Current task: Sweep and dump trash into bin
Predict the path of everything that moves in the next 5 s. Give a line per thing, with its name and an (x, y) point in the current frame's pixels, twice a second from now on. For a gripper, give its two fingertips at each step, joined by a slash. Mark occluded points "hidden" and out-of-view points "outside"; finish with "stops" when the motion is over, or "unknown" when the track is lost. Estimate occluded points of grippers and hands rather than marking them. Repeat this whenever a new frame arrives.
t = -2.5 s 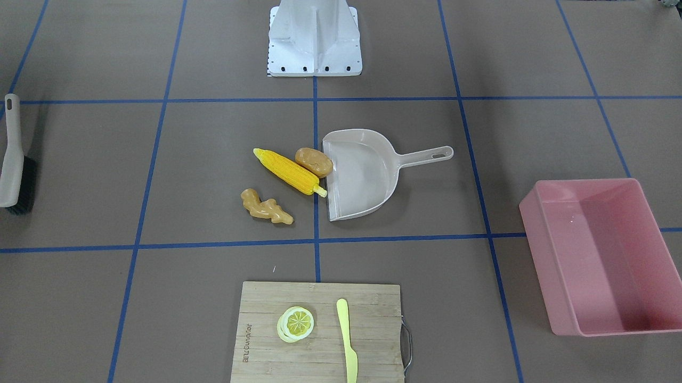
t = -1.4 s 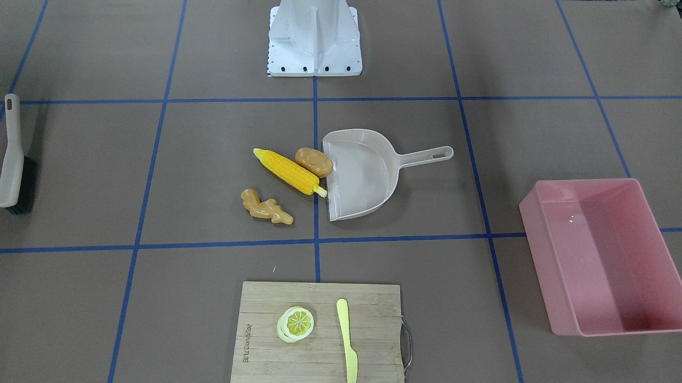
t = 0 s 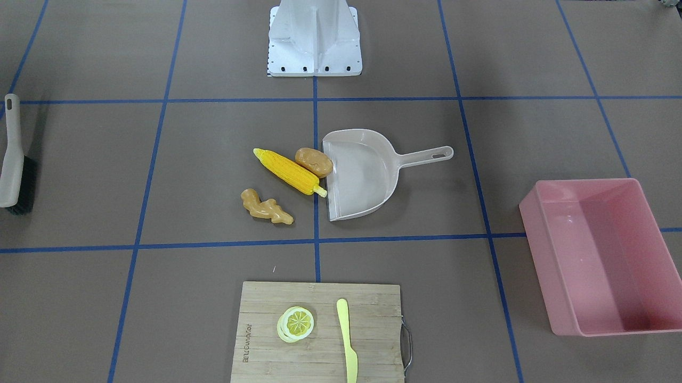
robot's left gripper: outside outside outside/(664, 123) (661, 160)/(617, 134) (541, 160)/(509, 123) (445, 152)/(428, 114) (428, 151)/(413, 114) (433, 163)/(421, 128) (435, 173)/(424, 140) (424, 171)/(414, 140) (414, 170)/(405, 138)
robot's right gripper: outside outside outside outside outside outside outside (5, 106)/outside (17, 118)/outside (33, 120)/outside (35, 119)/(2, 123)

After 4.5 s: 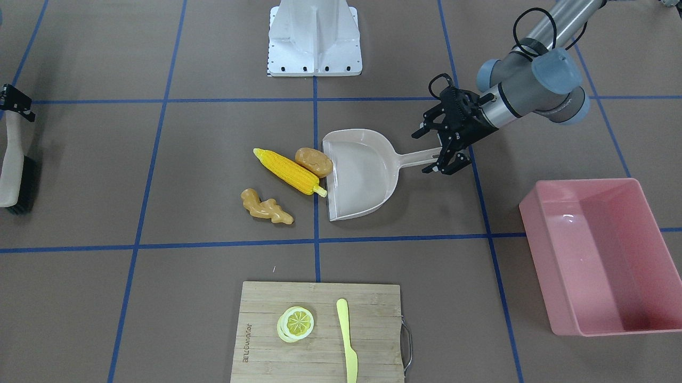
white brush with black bristles: (15, 166) (17, 161) (20, 157) (22, 152) (72, 155) (122, 157) (172, 154) (222, 151) (260, 148) (286, 147) (309, 146)
yellow corn cob: (290, 172) (290, 172) (290, 172) (290, 172) (290, 172) (290, 172) (290, 172) (290, 172) (294, 174) (312, 174) (334, 173)
brown potato: (313, 162) (313, 162) (313, 162) (313, 162) (313, 162) (313, 162) (313, 162) (313, 162) (313, 163) (328, 160) (347, 157)
tan ginger root: (266, 209) (266, 209) (266, 209) (266, 209) (266, 209) (266, 209) (266, 209) (266, 209) (280, 215) stops
robot's left gripper: (424, 171)/(414, 140) (414, 170)/(404, 138) (408, 178)/(398, 146) (405, 180)/(395, 149) stops
robot's right gripper: (33, 120)/outside (35, 119)/(2, 123) (28, 118)/(17, 120) (36, 107)/(25, 109) (65, 106)/(54, 108) (133, 108)/(123, 109) (196, 105)/(186, 107) (228, 105)/(217, 106) (264, 105)/(254, 106) (289, 100)/(279, 101) (310, 101)/(300, 102)

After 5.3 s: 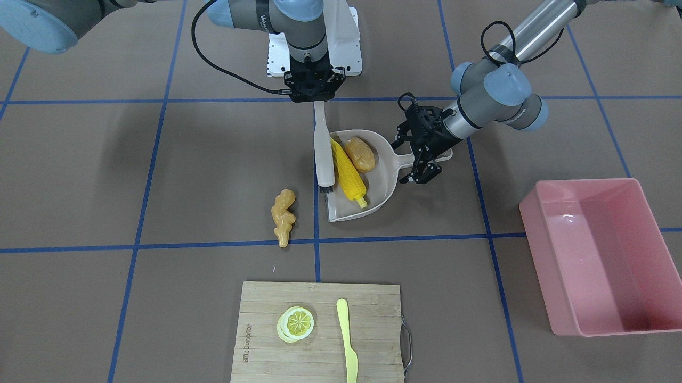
white brush with black bristles: (324, 146) (308, 155) (290, 168) (268, 186) (269, 190) (296, 177) (320, 167) (299, 167) (225, 179) (150, 190) (76, 194)
tan ginger root: (283, 217) (283, 217) (283, 217) (283, 217) (294, 213) (318, 203) (342, 195) (354, 192) (351, 192) stops
robot's right gripper: (325, 100)/(314, 101) (320, 105)/(309, 105) (283, 115)/(272, 115) (250, 141)/(239, 141) (268, 146)/(257, 147) (295, 130)/(284, 132) (317, 117)/(307, 119) (332, 111)/(322, 113) (305, 124)/(294, 126) (181, 133)/(168, 134) (74, 142)/(61, 143)

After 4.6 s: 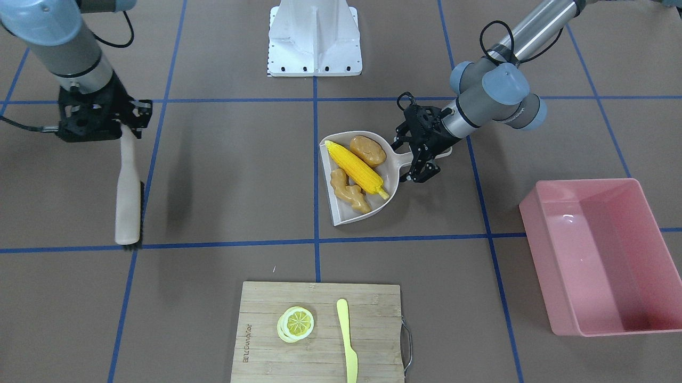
white dustpan: (368, 174) (364, 173) (365, 178) (376, 194) (410, 208) (476, 221) (560, 220) (580, 217) (576, 211) (566, 204) (553, 197)
white brush with black bristles: (129, 194) (55, 194) (7, 190) (3, 182) (2, 176) (4, 174) stops
yellow corn cob: (356, 169) (351, 167) (352, 172) (364, 187) (396, 203) (458, 220) (551, 231) (606, 242) (602, 261) (586, 276) (581, 282)
brown potato: (367, 151) (363, 150) (363, 154) (372, 166) (398, 180) (449, 193) (535, 204) (578, 216) (604, 238) (617, 263) (622, 285)
tan ginger root: (348, 193) (346, 191) (350, 197) (366, 215) (408, 232) (484, 248) (575, 250) (601, 236) (603, 226) stops
robot's left gripper: (399, 181)/(390, 152) (393, 174)/(389, 162) (391, 173)/(388, 162) (402, 180)/(397, 170) (430, 192)/(421, 182) (488, 192)/(474, 184) (551, 187)/(538, 183) (554, 177)/(551, 178) (541, 167)/(547, 172) (534, 162)/(540, 165) (533, 156)/(530, 155)
robot's right gripper: (143, 136)/(130, 137) (54, 144)/(41, 144) (20, 138)/(8, 139) (13, 128)/(2, 129) (13, 128)/(1, 130) (14, 128)/(3, 130) (23, 128)/(2, 130) (16, 129)/outside outside outside outside

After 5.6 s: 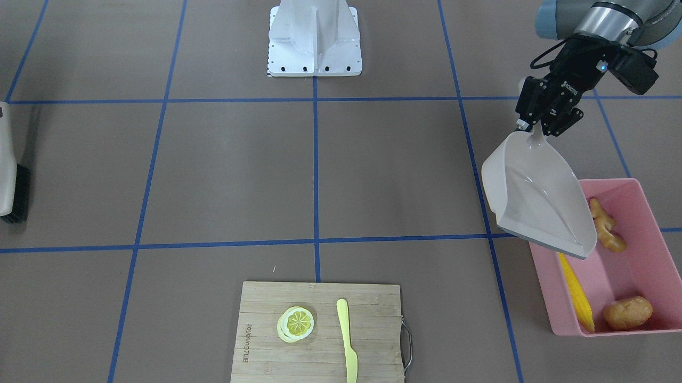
white dustpan: (537, 189) (497, 182) (456, 175) (419, 165) (393, 151) (376, 145) (374, 153) (372, 162) (370, 165) (367, 166) (364, 168)
robot's left gripper: (525, 151)/(514, 145) (521, 159)/(505, 150) (513, 173)/(498, 164) (451, 151)/(444, 140) (410, 141)/(407, 130) (415, 151)/(413, 140) (416, 162)/(414, 151) (408, 167)/(406, 155) (401, 167)/(399, 156) (399, 170)/(398, 158) (397, 173)/(396, 162)

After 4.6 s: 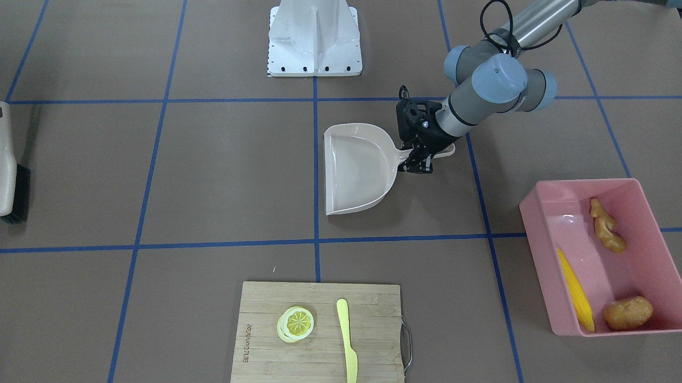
robot's left gripper: (399, 170)/(398, 159) (397, 173)/(396, 162) (397, 175)/(396, 164) (398, 179)/(396, 157) (421, 184)/(411, 153) (511, 196)/(477, 172) (582, 184)/(535, 169) (659, 150)/(619, 141) outside outside outside

